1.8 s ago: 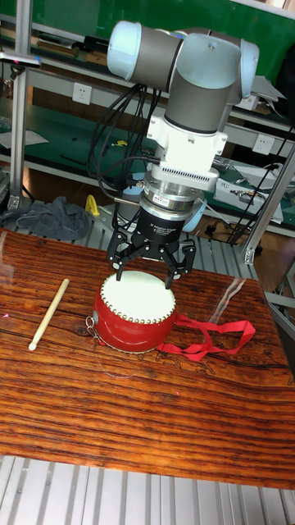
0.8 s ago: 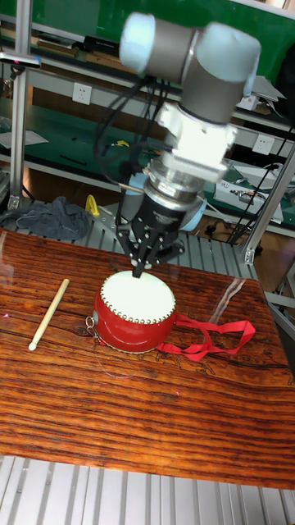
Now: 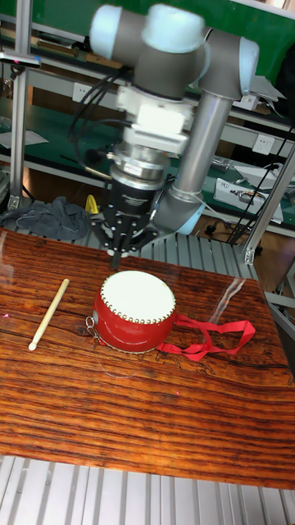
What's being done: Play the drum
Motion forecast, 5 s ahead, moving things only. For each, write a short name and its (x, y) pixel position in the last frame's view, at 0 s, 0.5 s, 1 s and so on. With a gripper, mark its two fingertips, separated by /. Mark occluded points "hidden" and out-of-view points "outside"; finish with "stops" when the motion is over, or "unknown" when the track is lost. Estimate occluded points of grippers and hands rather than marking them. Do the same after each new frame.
black two-finger gripper: (112, 268)/(116, 269) (104, 268)/(108, 269) (100, 268)/(104, 268) (98, 267)/(101, 268) (91, 265)/(95, 266) (85, 264)/(89, 265) (74, 267)/(78, 268) (62, 277)/(69, 278) (54, 285)/(67, 287) (52, 292)/(67, 295) (51, 300)/(64, 302)

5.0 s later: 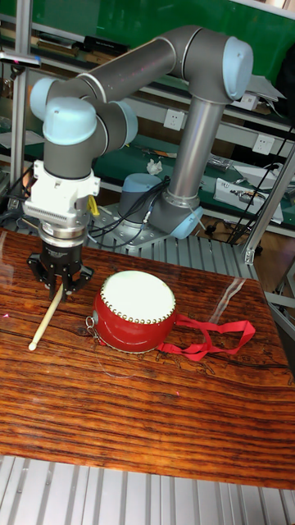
wooden drumstick: (49, 314) (49, 314) (49, 314) (49, 314) (49, 314) (49, 314) (50, 314) (51, 314) (50, 312) (53, 312) (55, 312)
black two-finger gripper: (51, 300)/(64, 302) (49, 305)/(61, 307) (47, 307)/(60, 309) (43, 311)/(56, 313) (41, 313)/(54, 315) (46, 310)/(58, 313) (49, 310)/(60, 312) (49, 310)/(60, 312) (47, 309)/(59, 311) (50, 307)/(61, 309) (52, 307)/(62, 308)

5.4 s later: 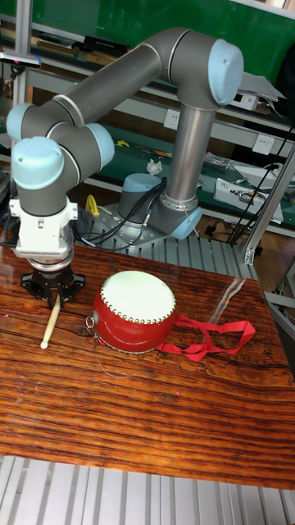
wooden drumstick: (55, 312) (55, 312) (56, 311) (59, 308) (63, 304) (64, 309) (65, 318) (66, 327) (66, 316) (68, 298) (72, 281)
black two-finger gripper: (51, 308)/(62, 309) (51, 309)/(61, 310) (52, 309)/(62, 309) (55, 305)/(65, 306) (58, 301)/(68, 302) (59, 306)/(70, 307) (60, 316)/(70, 317) (60, 327)/(71, 327) (60, 316)/(71, 315) (62, 297)/(73, 296) (65, 280)/(76, 279)

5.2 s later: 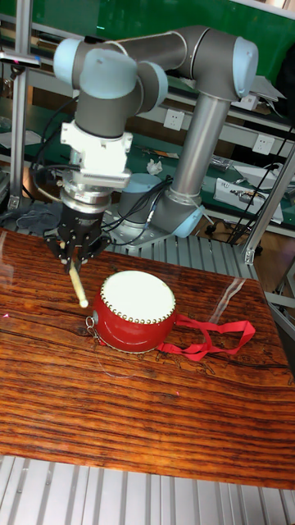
wooden drumstick: (73, 274) (79, 268) (85, 262) (90, 257) (94, 257) (97, 258) (91, 264) (86, 270) (92, 271) (99, 272) (96, 271)
black two-finger gripper: (67, 274)/(77, 272) (72, 268)/(80, 265) (77, 262)/(83, 259) (83, 256)/(87, 252) (87, 257)/(91, 253) (90, 258)/(94, 254) (84, 264)/(88, 260) (77, 270)/(83, 266) (84, 271)/(89, 267) (90, 272)/(96, 268) (87, 271)/(92, 267)

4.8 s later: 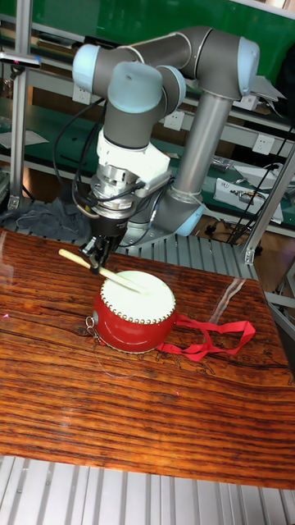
wooden drumstick: (103, 272) (85, 269) (68, 266) (65, 265) (73, 265) (80, 266) (83, 263) (85, 259) (87, 255) (88, 255) (90, 254)
black two-finger gripper: (94, 272)/(100, 268) (77, 269)/(82, 265) (59, 266)/(64, 262) (57, 265)/(62, 261) (64, 265)/(70, 261) (72, 265)/(77, 262) (75, 262)/(80, 259) (77, 259)/(82, 255) (79, 256)/(83, 252) (80, 255)/(85, 251) (81, 254)/(86, 250)

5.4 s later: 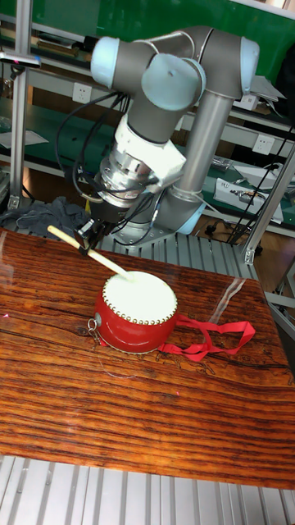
wooden drumstick: (91, 253) (84, 264) (78, 272) (75, 277) (71, 281) (69, 285) (68, 292) (65, 304) (64, 311) (64, 318) (63, 323)
black two-finger gripper: (83, 253)/(87, 250) (75, 263)/(81, 260) (69, 271)/(77, 268) (67, 276)/(75, 274) (64, 281)/(74, 280) (63, 286)/(73, 284) (62, 291)/(72, 290) (59, 304)/(69, 302) (58, 306)/(66, 304) (58, 308)/(63, 306) (57, 309)/(61, 308)

